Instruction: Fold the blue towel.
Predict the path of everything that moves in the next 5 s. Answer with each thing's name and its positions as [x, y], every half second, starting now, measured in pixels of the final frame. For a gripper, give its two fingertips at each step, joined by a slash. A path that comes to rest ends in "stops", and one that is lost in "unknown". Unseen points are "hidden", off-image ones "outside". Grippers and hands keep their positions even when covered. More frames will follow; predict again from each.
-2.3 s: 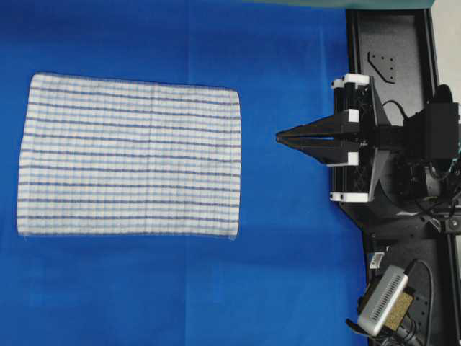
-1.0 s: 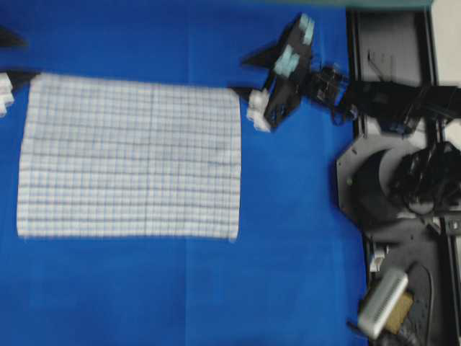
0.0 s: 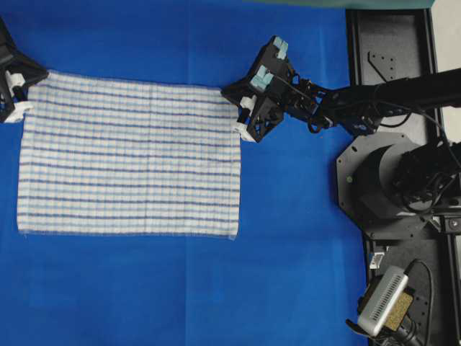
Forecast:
blue-striped white towel: [130, 156] [130, 156] [129, 167] [128, 188] [127, 195] [127, 195] [127, 195] [127, 195] [127, 194] [125, 196] [125, 191]
left gripper: [48, 73]/[48, 74] [48, 78]/[48, 80] [42, 103]/[42, 105] [29, 155]/[29, 158] [24, 185]/[24, 193] [29, 179]/[27, 201] [33, 172]/[30, 208] [36, 136]/[39, 167] [48, 141]/[49, 152] [46, 152]/[46, 154] [38, 151]/[38, 153]
right gripper: [221, 91]/[221, 93] [223, 90]/[223, 92] [226, 109]/[226, 112] [229, 156]/[229, 158] [229, 182]/[228, 188] [229, 179]/[228, 198] [230, 176]/[228, 205] [235, 148]/[228, 175] [225, 154]/[223, 165] [222, 161]/[222, 163] [226, 156]/[226, 158]

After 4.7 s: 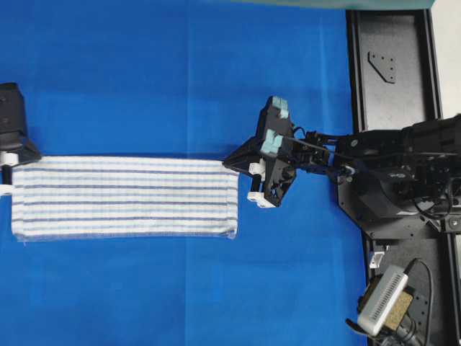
blue-striped white towel: [125, 197] [125, 186] [124, 175] [128, 160] [131, 142] [143, 130] [164, 125] [185, 119] [173, 122] [161, 126] [148, 130]
left gripper: [42, 156]/[42, 158] [36, 148]/[36, 150] [37, 143]/[37, 145] [50, 175]/[50, 177] [87, 199]/[87, 201] [127, 207]/[127, 209] [165, 207]/[165, 209] [202, 208]/[202, 210] [180, 204]/[180, 206] [156, 200]/[156, 203] [132, 196]/[132, 199]
right gripper: [223, 162]/[223, 164] [228, 151]/[228, 154] [227, 146]/[227, 148] [213, 103]/[213, 105] [178, 58]/[178, 60] [164, 33]/[164, 35] [168, 23]/[168, 25] [173, 12]/[173, 15] [159, 16]/[159, 19] [145, 20]/[145, 23] [132, 24]/[132, 27]

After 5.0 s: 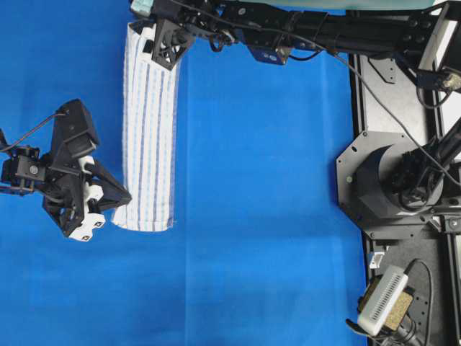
blue-striped white towel: [148, 130] [138, 129] [135, 129] [135, 129] [135, 129] [135, 129] [135, 129] [135, 129] [135, 128] [135, 131] [135, 142]
left gripper: [131, 196]/[131, 199] [107, 173]/[117, 196] [77, 118]/[87, 148] [45, 106]/[53, 139] [28, 118]/[34, 153] [41, 100]/[48, 135] [88, 37]/[102, 68] [102, 16]/[117, 42] [112, 26]/[118, 38] [118, 45]/[118, 47] [114, 79]/[114, 82]
right gripper: [131, 24]/[131, 27] [146, 11]/[139, 34] [190, 27]/[180, 57] [221, 79]/[211, 109] [228, 107]/[221, 137] [225, 92]/[216, 121] [202, 39]/[188, 65] [183, 29]/[169, 51] [175, 37]/[169, 47] [170, 53]/[169, 55] [170, 83]/[169, 85]

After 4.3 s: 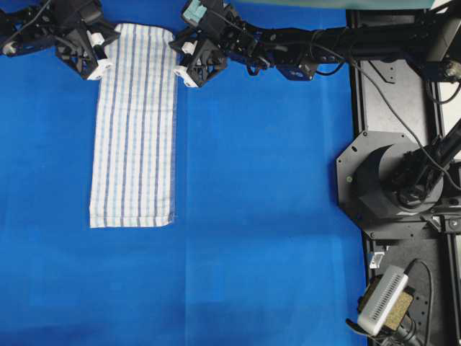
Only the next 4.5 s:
blue-striped white towel: [135, 127] [135, 138] [135, 150] [135, 160] [134, 167] [133, 174] stops
left gripper: [119, 32]/[119, 35] [115, 67]/[115, 70] [112, 102]/[112, 105] [108, 135]/[108, 138] [106, 163]/[106, 166] [103, 190]/[103, 195] [96, 187]/[94, 206] [86, 177]/[83, 213] [26, 153]/[17, 195] outside
right gripper: [170, 43]/[169, 45] [170, 72]/[169, 75] [169, 102]/[169, 104] [169, 131]/[169, 133] [167, 156]/[166, 159] [165, 181]/[164, 184] [168, 179]/[167, 197] [173, 171]/[171, 207] [221, 145]/[221, 184] [265, 138]/[266, 176]

